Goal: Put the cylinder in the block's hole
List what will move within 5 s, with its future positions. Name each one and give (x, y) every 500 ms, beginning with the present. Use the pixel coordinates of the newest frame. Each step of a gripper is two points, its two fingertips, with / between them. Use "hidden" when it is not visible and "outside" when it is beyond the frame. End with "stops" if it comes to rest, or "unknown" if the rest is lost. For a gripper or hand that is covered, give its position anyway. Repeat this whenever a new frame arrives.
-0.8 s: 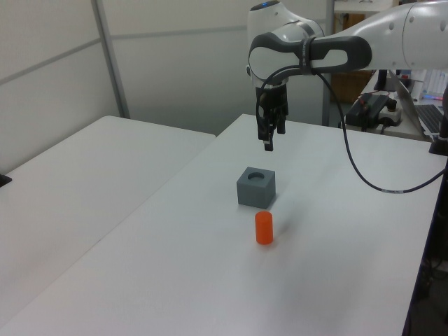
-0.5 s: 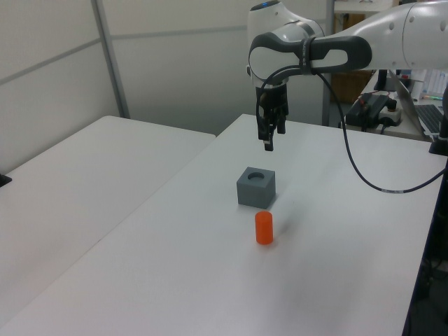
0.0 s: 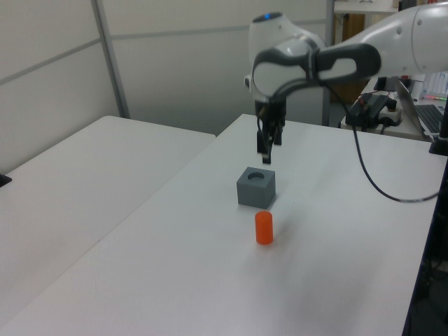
orange cylinder: (264, 228) (264, 228) (264, 228) (258, 221) (251, 169) (255, 165) (258, 164) (257, 168) stops
gripper: (278, 144)/(268, 161) (275, 188)/(269, 208) (268, 211)/(263, 232) (263, 215)/(260, 227) (255, 159)/(248, 168) (266, 148)/(259, 157) (263, 152)/(255, 161) (264, 158)/(257, 166) (265, 151)/(253, 166) (276, 131)/(262, 146) (283, 122)/(268, 136)

